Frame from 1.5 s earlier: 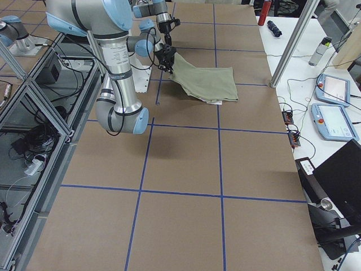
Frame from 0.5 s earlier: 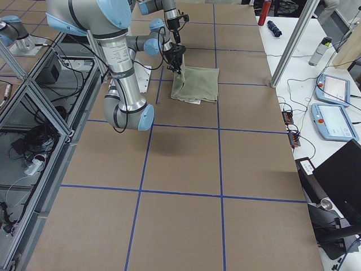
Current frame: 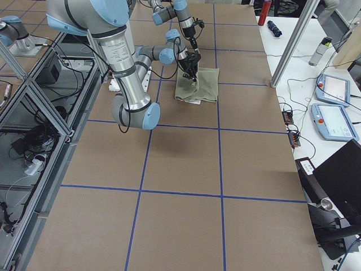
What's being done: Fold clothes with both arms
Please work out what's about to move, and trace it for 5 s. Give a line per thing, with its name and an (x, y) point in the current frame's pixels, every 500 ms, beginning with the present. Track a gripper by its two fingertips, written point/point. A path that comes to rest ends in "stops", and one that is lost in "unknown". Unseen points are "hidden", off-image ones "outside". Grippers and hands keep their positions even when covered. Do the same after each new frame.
robot's left gripper: (197, 54)/(197, 54) (207, 60)/(207, 60) (213, 64)/(213, 64) (214, 66)/(214, 66) (217, 58)/(217, 62) (217, 54)/(216, 58) (216, 52)/(216, 56) (216, 52)/(215, 56) (212, 56)/(211, 61) (207, 61)/(206, 67) (209, 62)/(208, 69)
robot's right gripper: (196, 81)/(196, 81) (203, 84)/(203, 84) (208, 85)/(208, 86) (210, 87)/(209, 88) (211, 78)/(207, 87) (202, 78)/(199, 86) (207, 86)/(205, 94) (227, 99)/(225, 106) (232, 91)/(232, 101) stops

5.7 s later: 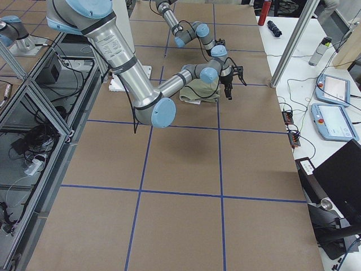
robot's left gripper: (219, 62)/(218, 69) (228, 53)/(227, 60) (230, 23)/(226, 31) outside outside outside outside outside stops
robot's right gripper: (231, 89)/(230, 99) (230, 87)/(230, 97) (234, 94)/(238, 104) (229, 129)/(235, 144) (205, 162)/(207, 181) (192, 171)/(192, 191) stops

